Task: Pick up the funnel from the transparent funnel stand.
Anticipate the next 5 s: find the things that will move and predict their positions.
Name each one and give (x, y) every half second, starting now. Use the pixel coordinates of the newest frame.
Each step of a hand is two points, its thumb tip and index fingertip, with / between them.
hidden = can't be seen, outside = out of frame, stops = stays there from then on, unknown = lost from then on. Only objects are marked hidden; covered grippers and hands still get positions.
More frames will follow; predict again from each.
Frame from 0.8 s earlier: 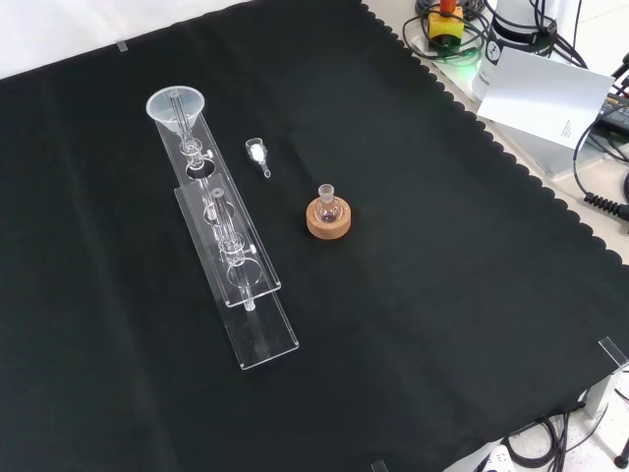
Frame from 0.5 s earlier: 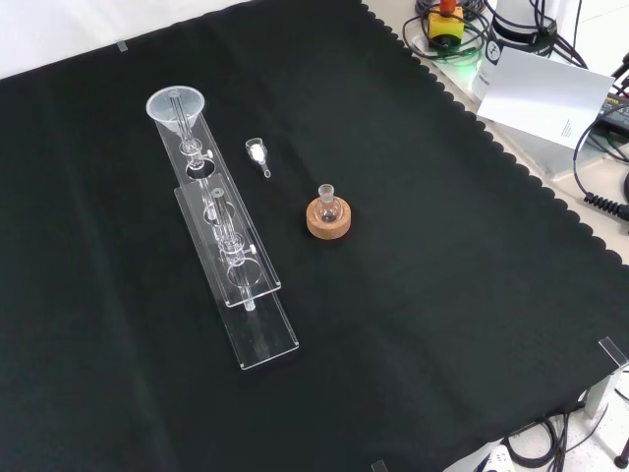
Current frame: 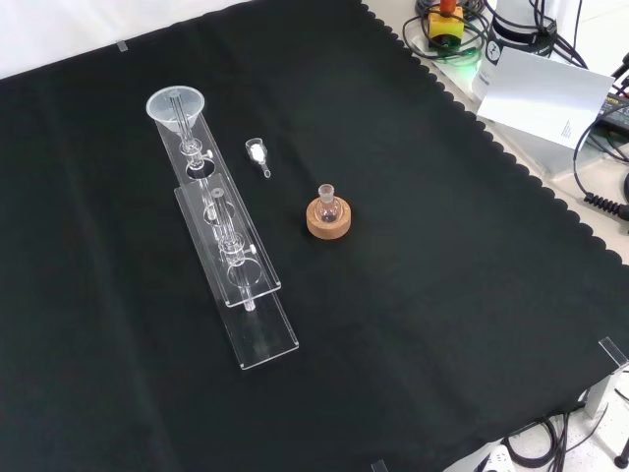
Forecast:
five-fingered robot hand: outside outside outside outside outside (272, 13)/(199, 4) (253, 40)/(175, 20) (241, 64)/(153, 46) (231, 78)/(138, 68) (223, 94)/(129, 92) (220, 106)/(126, 109)

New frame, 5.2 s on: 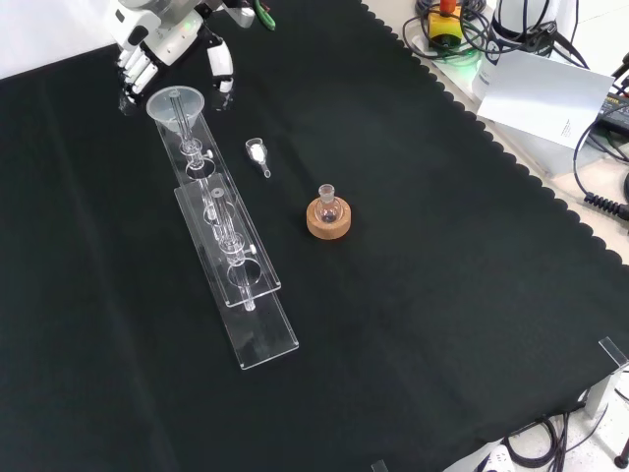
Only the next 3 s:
translucent plastic funnel: (177, 112) (177, 112) (177, 112) (177, 112) (178, 112) (179, 108) (177, 92)
five-fingered robot hand: (219, 109)/(126, 113) (222, 114)/(126, 118) (223, 115)/(125, 119) (224, 114)/(124, 119) (222, 114)/(130, 120) (220, 111)/(138, 115) (219, 98)/(137, 98)

